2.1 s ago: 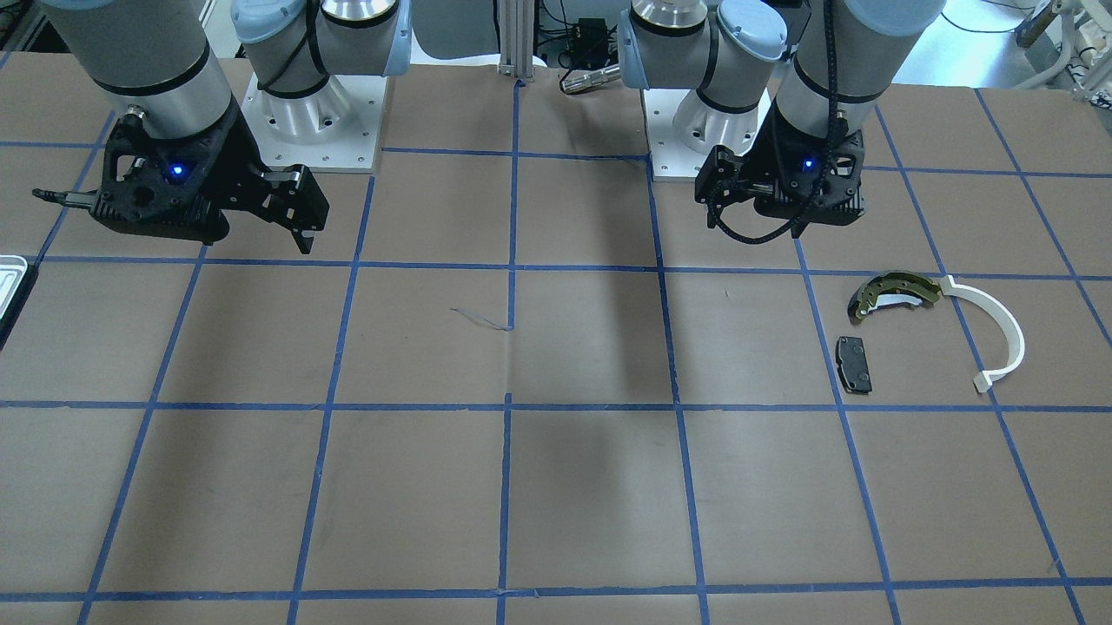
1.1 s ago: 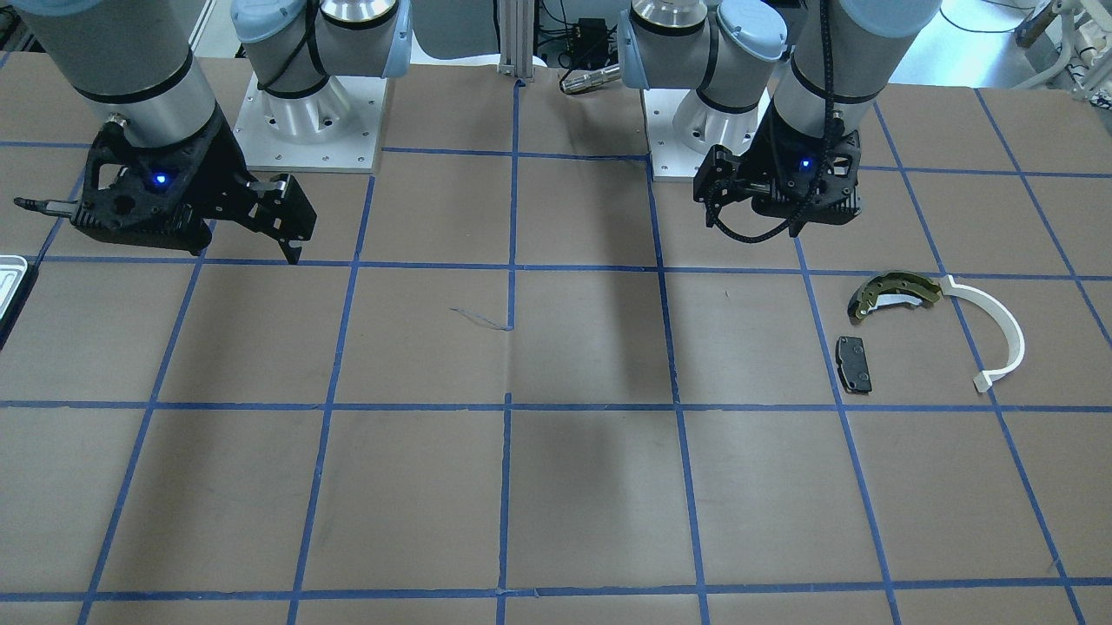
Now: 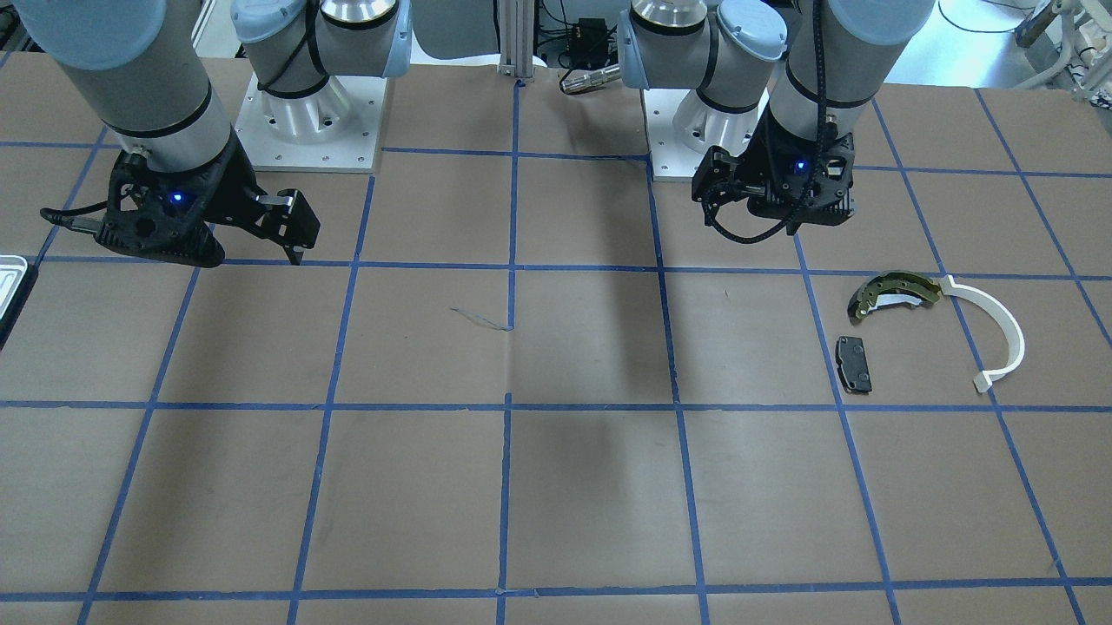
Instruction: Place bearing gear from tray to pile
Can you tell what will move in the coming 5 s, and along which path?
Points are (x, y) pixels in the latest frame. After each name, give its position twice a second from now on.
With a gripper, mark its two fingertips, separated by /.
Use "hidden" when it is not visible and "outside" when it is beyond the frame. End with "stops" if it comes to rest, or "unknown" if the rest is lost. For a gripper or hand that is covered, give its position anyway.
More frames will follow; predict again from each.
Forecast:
robot's right gripper: (294, 256)/(210, 243) (196, 268)/(111, 254) (44, 275)/outside outside outside outside outside outside outside outside outside

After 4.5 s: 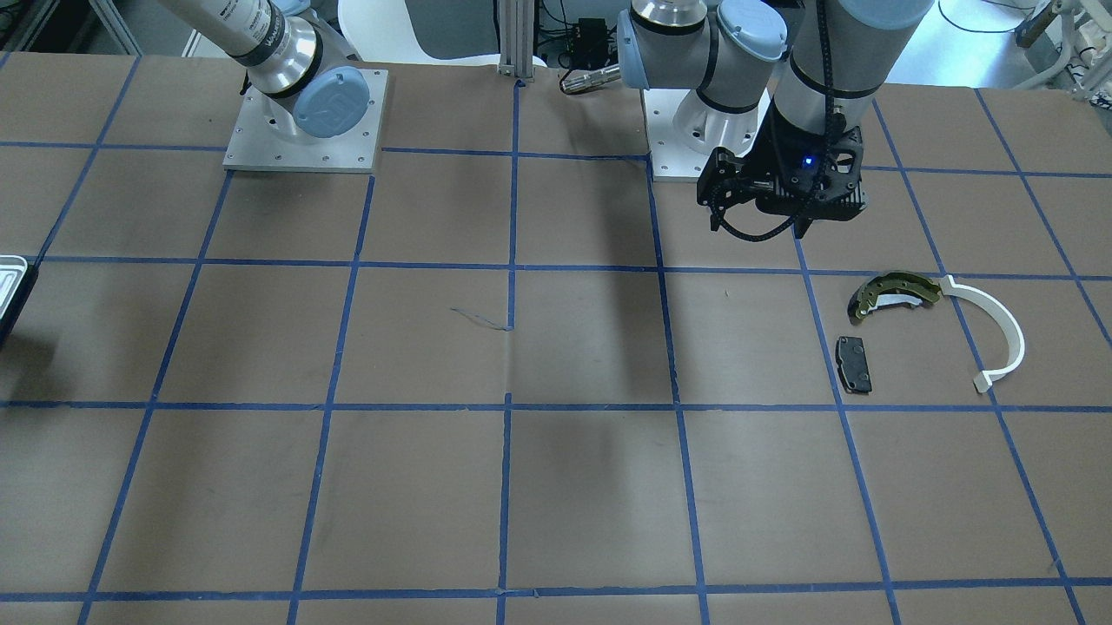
robot's left gripper: (791, 234)/(715, 228) (791, 231)/(716, 224) (791, 231)/(715, 224) (792, 231)/(716, 223) (793, 232)/(717, 225) (796, 239)/(720, 233) (791, 248)/(717, 241) (790, 258)/(717, 252) (747, 282)/(676, 276) (653, 319)/(589, 309) (614, 335)/(555, 325)
robot's right gripper: outside outside outside (169, 337)/(158, 337) (377, 326)/(367, 326) (501, 328)/(492, 328) (554, 319)/(545, 318) (522, 341)/(469, 335) (300, 321)/(232, 309) (77, 298)/(7, 288) outside

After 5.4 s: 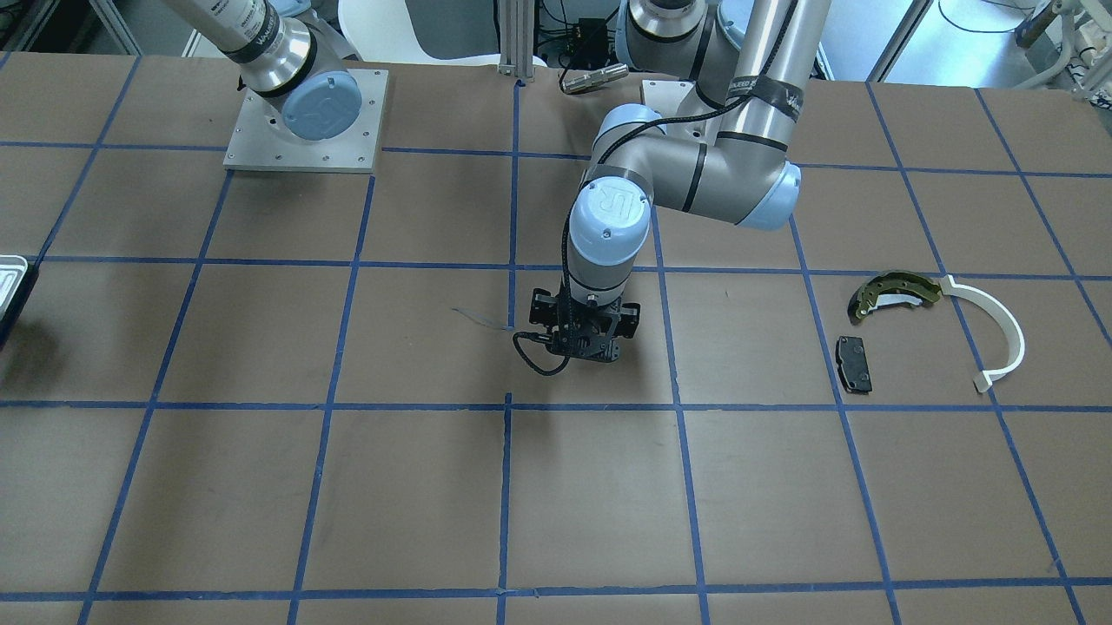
robot's left gripper: (606, 339)/(551, 331) (597, 340)/(550, 332) (590, 336)/(557, 330) (582, 339)/(567, 336) (630, 361)/(614, 358) (789, 378)/(771, 375) (886, 374)/(869, 371) (926, 362)/(910, 359) (909, 356)/(894, 354) (905, 354)/(888, 352) (931, 379)/(871, 370)
robot's right gripper: outside outside outside outside outside outside (202, 331)/(183, 330) (426, 332)/(409, 331) (532, 333)/(516, 332) (545, 351)/(513, 349) (418, 364)/(346, 362)

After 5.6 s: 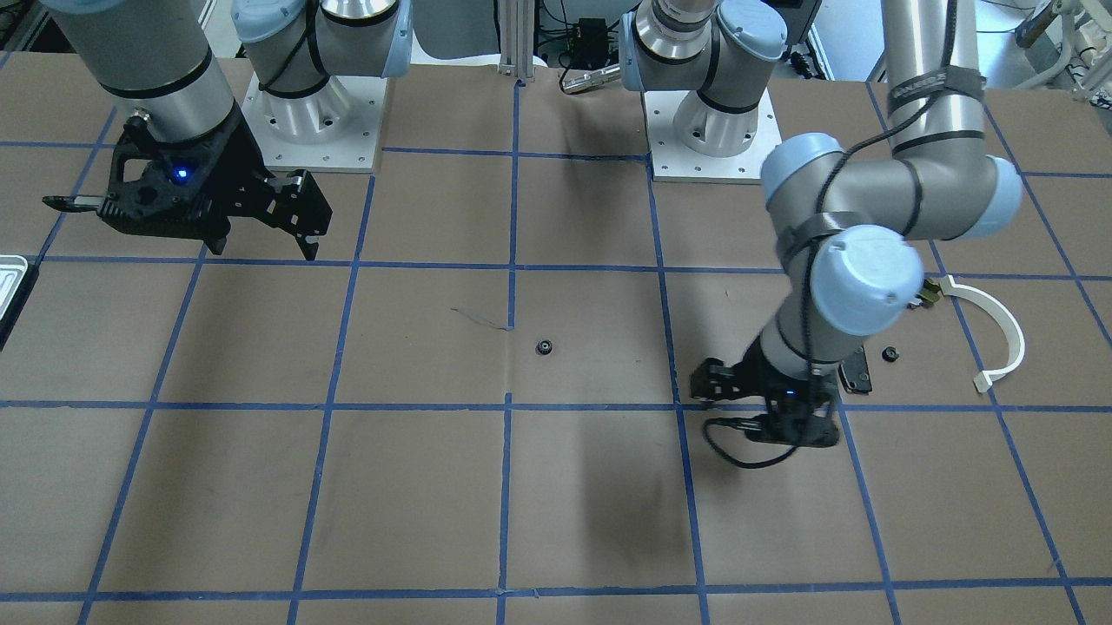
robot's left gripper: (777, 409)/(709, 403) (624, 371)/(560, 361) (591, 345)/(532, 333) (579, 346)/(526, 336) (573, 349)/(529, 343) (566, 350)/(534, 346) (559, 352)/(544, 350) (626, 376)/(609, 375) (772, 395)/(754, 393) (913, 392)/(895, 389) (969, 371)/(953, 369)
robot's right gripper: (310, 254)/(226, 248) (300, 231)/(215, 224) (303, 221)/(219, 213) stops

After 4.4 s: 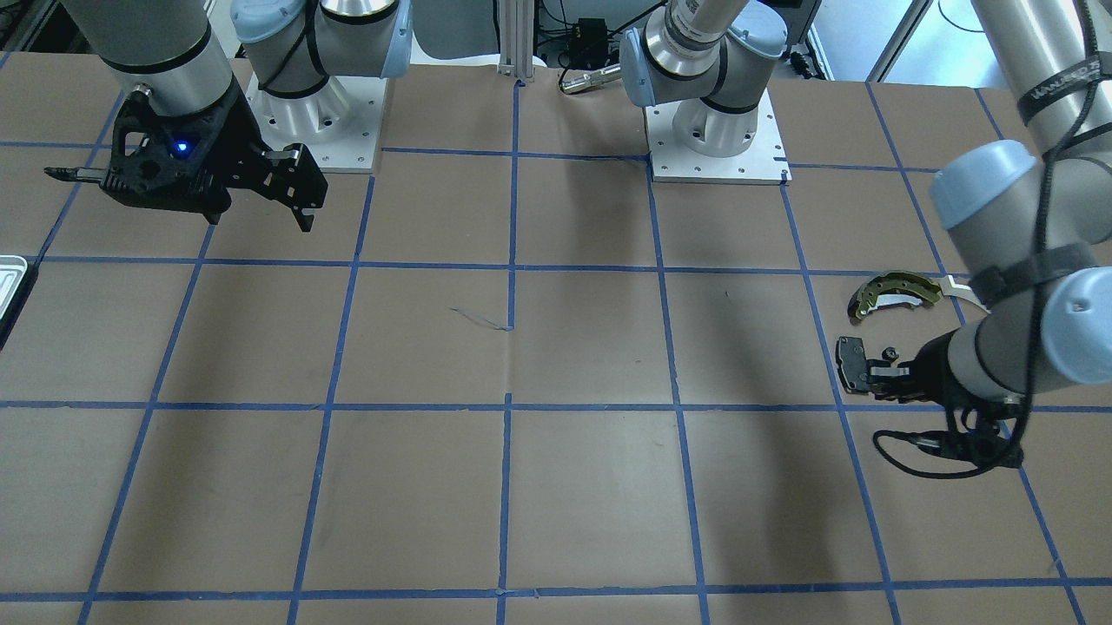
robot's left gripper: (891, 394)/(873, 392) (969, 373)/(952, 371) (949, 359)/(934, 357) (933, 354)/(918, 352) (923, 357)/(909, 355) (924, 358)/(902, 355) (964, 368)/(905, 361) (927, 367)/(855, 364) (840, 301)/(756, 295) (763, 251)/(680, 238) (774, 236)/(693, 224)

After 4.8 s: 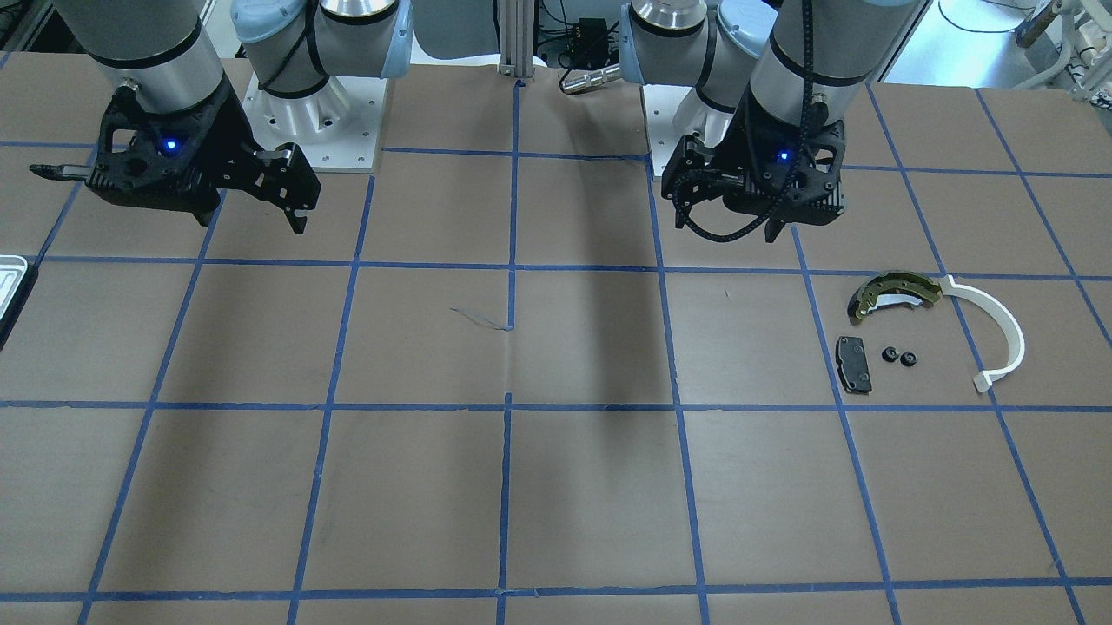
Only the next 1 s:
robot's left gripper: (762, 238)/(681, 225) (784, 231)/(704, 220) (782, 232)/(703, 221)

